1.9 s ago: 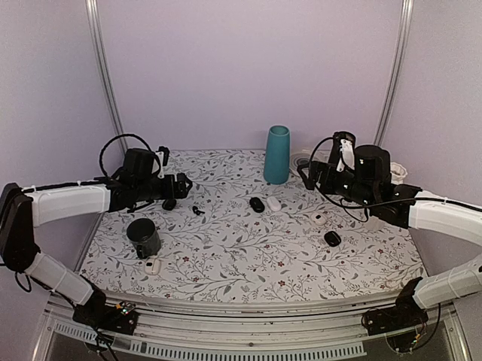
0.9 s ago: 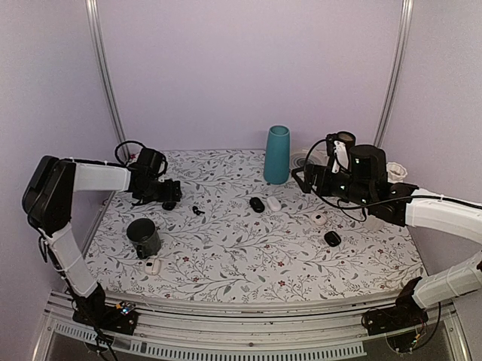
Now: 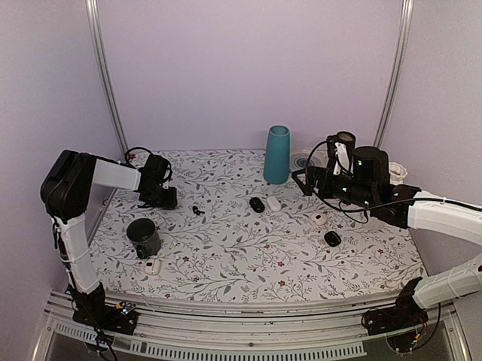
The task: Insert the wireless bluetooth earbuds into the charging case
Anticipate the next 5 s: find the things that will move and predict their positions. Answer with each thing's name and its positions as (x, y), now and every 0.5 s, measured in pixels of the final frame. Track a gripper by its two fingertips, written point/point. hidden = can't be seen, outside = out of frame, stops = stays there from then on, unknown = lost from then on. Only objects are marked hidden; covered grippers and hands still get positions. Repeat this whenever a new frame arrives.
black charging case: (169, 203) (183, 190) (219, 170) (240, 175) (248, 177) (251, 178) (256, 175) (264, 172) (262, 168) stops
robot's left gripper: (165, 203)/(175, 204) (178, 190)/(189, 193) (212, 171)/(222, 179) (235, 172)/(244, 185) (244, 174)/(253, 188) (247, 174)/(255, 189) (242, 170)/(258, 198) (229, 163)/(244, 187) (239, 145)/(249, 164) (247, 154)/(257, 172) (244, 143)/(257, 158)
robot's right gripper: (294, 174)/(317, 176) (288, 177)/(309, 177) (272, 172)/(287, 174) (257, 172)/(266, 175) (250, 178)/(256, 180) (249, 181)/(250, 182) (253, 179)/(255, 179) (266, 174)/(267, 172) (264, 172)/(265, 169) (261, 176)/(262, 172) (261, 178)/(261, 174)

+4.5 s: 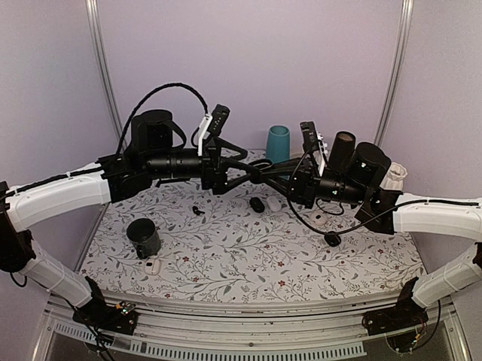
black charging case: (261, 171) (260, 170) (259, 169) (262, 168) (268, 165) (273, 168) (275, 170) (276, 171) (276, 171) (273, 173) (268, 177)
robot's left gripper: (247, 154)/(257, 172) (244, 143)/(257, 158) (244, 142)/(257, 157) (235, 132)/(247, 148) (203, 147)/(222, 150) (196, 187)/(211, 187) (191, 202)/(200, 201) (191, 204)/(199, 204) (191, 207)/(197, 207) (192, 206)/(196, 206) (194, 190)/(196, 190)
robot's right gripper: (261, 176)/(262, 172) (261, 178)/(261, 174) (261, 177)/(261, 173) (264, 171)/(264, 168) (273, 170)/(273, 167) (277, 173)/(277, 170) (280, 176)/(280, 172) (279, 176)/(280, 173) (279, 176)/(279, 173) (279, 177)/(279, 174) (271, 183)/(271, 180)

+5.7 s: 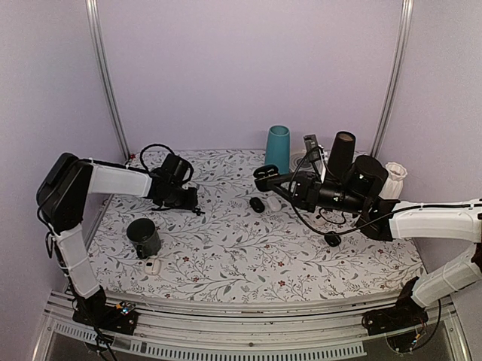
black earbud: (200, 213) (201, 213) (204, 212) (205, 213) (206, 213) (206, 213) (206, 213) (208, 214) (212, 218) stops
robot's left gripper: (188, 202)/(196, 203) (187, 209)/(197, 209) (193, 208)/(201, 208) (195, 213)/(203, 213) (197, 212)/(205, 212) (203, 207)/(211, 206) (194, 208)/(201, 208) (197, 205)/(203, 207) (198, 210)/(204, 211) stops

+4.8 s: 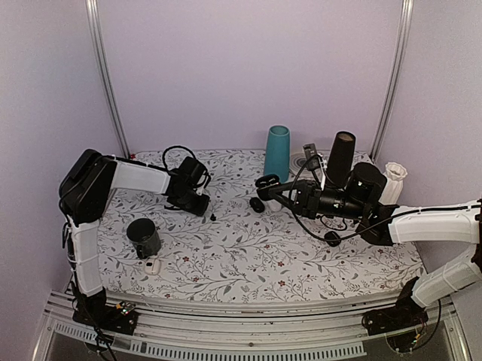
black charging case: (267, 187) (267, 187) (267, 180) (259, 167) (255, 152) (255, 148) (253, 149) (251, 148) (251, 144) stops
black earbud: hidden (207, 202) (207, 155) (212, 128) (224, 128) (243, 136) (246, 133) stops
robot's left gripper: (199, 209)/(204, 211) (202, 205)/(205, 206) (208, 149)/(211, 149) (213, 116)/(215, 116) (228, 115)/(229, 117) (247, 130)/(248, 133) (248, 124)/(248, 127) (247, 123)/(249, 125) stops
robot's right gripper: (271, 191)/(271, 189) (271, 191)/(271, 189) (270, 184)/(271, 182) (264, 172)/(263, 171) (260, 156)/(258, 156) (259, 151)/(257, 151) (257, 155)/(254, 154) (257, 153)/(254, 152) (256, 147)/(253, 147) stops

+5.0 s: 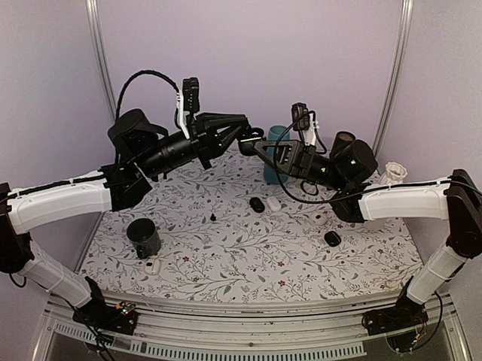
robot's left gripper: (246, 120)/(248, 123) (249, 129)/(251, 132) (248, 131)/(252, 137) (228, 120)/(232, 126) (230, 147)/(233, 154) (240, 147)/(240, 152) (246, 149)/(247, 154) (247, 149)/(247, 151) stops

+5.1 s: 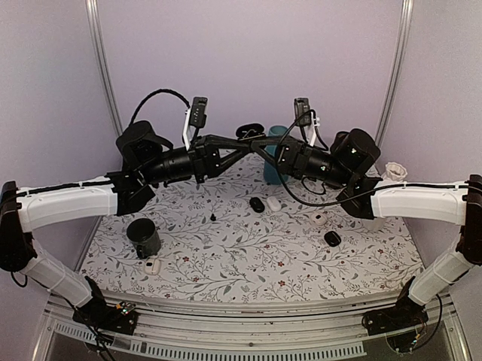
black charging case: (250, 138) (249, 138) (249, 138) (249, 140) (251, 147) (253, 150) (254, 150) (252, 153) (249, 156) (253, 150) (254, 150)
black earbud: (249, 134) (248, 134) (248, 134) (247, 136) (250, 143) (251, 147) (252, 147) (250, 150) (247, 154) (251, 148) (251, 148)
robot's left gripper: (248, 147)/(248, 149) (247, 147)/(248, 149) (247, 146)/(247, 148) (241, 148)/(244, 156) (224, 151)/(225, 158) (234, 150)/(234, 156) (243, 148)/(242, 154) (243, 143)/(244, 148) (242, 140)/(244, 145) (242, 144)/(244, 149) (246, 144)/(248, 147)
robot's right gripper: (253, 144)/(252, 142) (253, 144)/(252, 142) (253, 144)/(253, 143) (253, 147)/(253, 146) (254, 158)/(254, 156) (258, 157)/(258, 153) (257, 160)/(256, 156) (254, 164)/(254, 159) (252, 165)/(253, 161) (255, 158)/(256, 155) (255, 158)/(257, 155)

